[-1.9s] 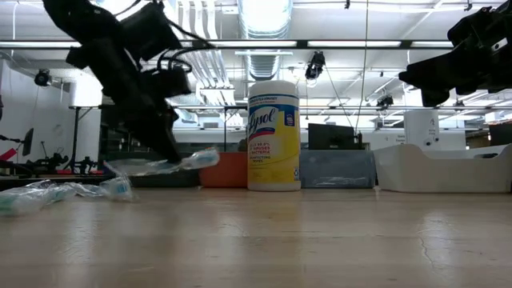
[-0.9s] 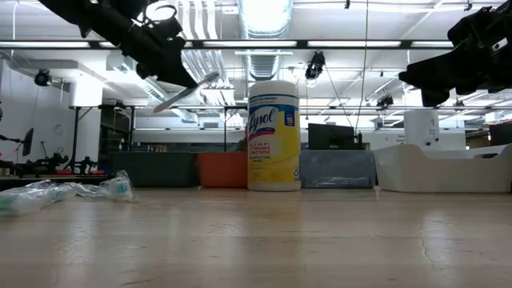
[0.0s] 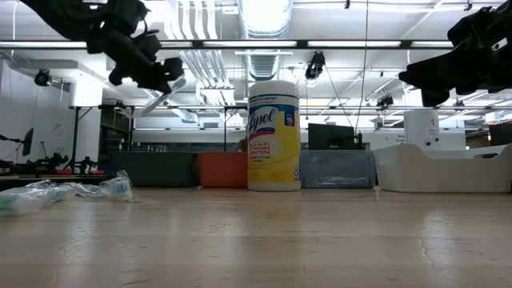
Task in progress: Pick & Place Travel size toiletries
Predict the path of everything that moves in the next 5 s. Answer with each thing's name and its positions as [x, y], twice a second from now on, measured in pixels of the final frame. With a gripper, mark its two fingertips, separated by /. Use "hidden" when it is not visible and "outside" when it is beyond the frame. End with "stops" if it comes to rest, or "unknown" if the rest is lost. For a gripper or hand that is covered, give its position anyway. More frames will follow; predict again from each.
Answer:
wrapped white toothbrush: [161, 98] [140, 126] [142, 130] hidden hidden hidden hidden hidden hidden hidden hidden
robot's left gripper: [164, 90]/[165, 90] [145, 111]/[146, 110] [144, 116]/[145, 116] [160, 135]/[161, 135] [156, 144]/[157, 144] [143, 153]/[151, 151] [158, 141]/[168, 138] [178, 111]/[186, 107] [207, 92]/[211, 88] [212, 89]/[214, 85] [221, 67]/[220, 65]

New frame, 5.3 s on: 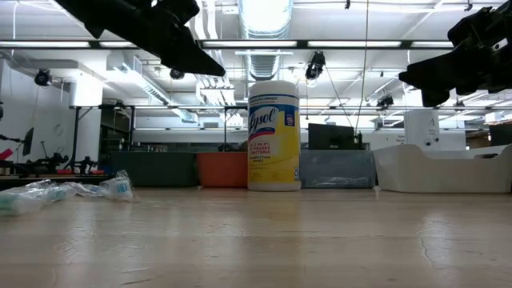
wrapped blue-bristled toothbrush: [99, 189] [99, 189] [99, 189] [99, 189] [99, 189] [99, 189] [105, 184] [135, 158] [165, 133] [193, 104] [208, 68]
robot's left gripper: [220, 67]/[219, 64] [224, 54]/[223, 48] [164, 119]/[152, 117] [147, 140]/[132, 140] [129, 162]/[113, 163] [124, 174]/[109, 175] [119, 184]/[105, 185] [124, 178]/[123, 178] [162, 145]/[162, 144] [202, 73]/[202, 73] [210, 39]/[210, 39]

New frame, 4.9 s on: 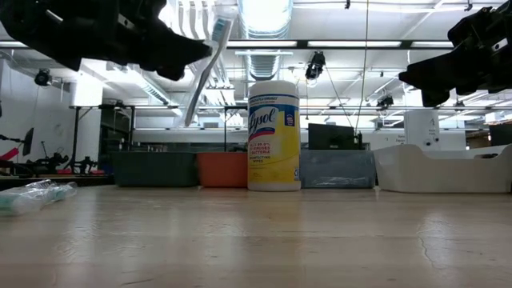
wrapped blue-bristled toothbrush: [207, 67] [214, 74] [210, 84] [189, 99] [178, 103] [178, 120] [178, 136] [178, 146] hidden hidden hidden
robot's left gripper: [209, 43]/[209, 42] [216, 46]/[216, 45] [213, 65]/[213, 64] [190, 84]/[191, 84] [179, 86]/[180, 85] [188, 110]/[189, 110] [181, 139]/[182, 139] [176, 148]/[176, 147] [172, 152]/[178, 149] [179, 117]/[185, 113] [202, 79]/[207, 74]

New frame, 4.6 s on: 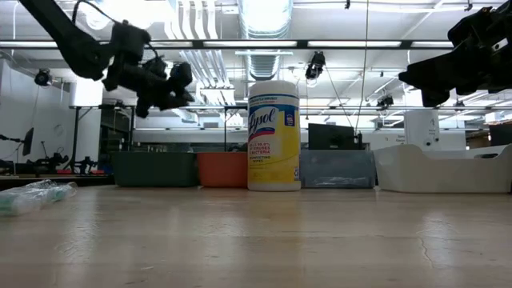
wrapped green and white toothbrush: [30, 198] [30, 198] [30, 198] [30, 198] [30, 198] [30, 198] [30, 198] [44, 197] [68, 196] [96, 181] [130, 152]
robot's left gripper: [183, 107]/[189, 103] [208, 71]/[211, 66] [210, 61]/[211, 54] [190, 22]/[184, 10] [171, 55]/[162, 45] [129, 82]/[114, 73] [82, 121]/[62, 115] [56, 175]/[33, 174] [73, 195]/[57, 198] [94, 174]/[90, 174] [120, 152]/[117, 151]

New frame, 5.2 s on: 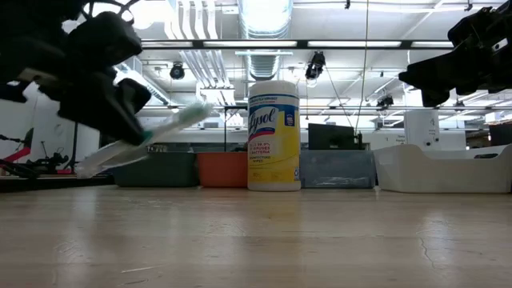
wrapped green and white toothbrush: [144, 140] [181, 71] [200, 46] [205, 53] [199, 73] [189, 96] [180, 119] hidden hidden hidden [179, 163]
robot's left gripper: [144, 131]/[142, 130] [187, 51]/[185, 48] [200, 41]/[199, 39] [201, 45]/[202, 43] [196, 71]/[197, 70] [180, 89]/[182, 88] [177, 108]/[178, 108] [178, 135]/[180, 135] [175, 146]/[177, 146] [177, 146]/[181, 145] [178, 130]/[186, 128]

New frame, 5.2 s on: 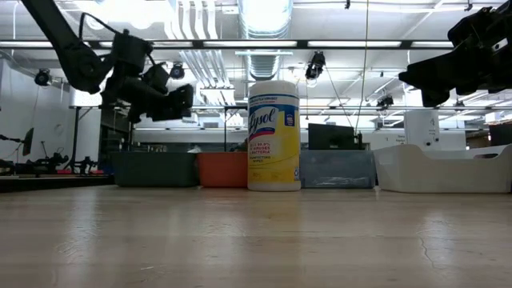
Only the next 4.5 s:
robot's left gripper: [179, 119]/[187, 117] [185, 104]/[192, 101] [206, 91]/[212, 88] [218, 81]/[222, 78] [220, 82]/[219, 78] [178, 76]/[176, 72] [161, 82]/[158, 78] [149, 62]/[144, 57] [131, 61]/[124, 55] [129, 60]/[122, 56]

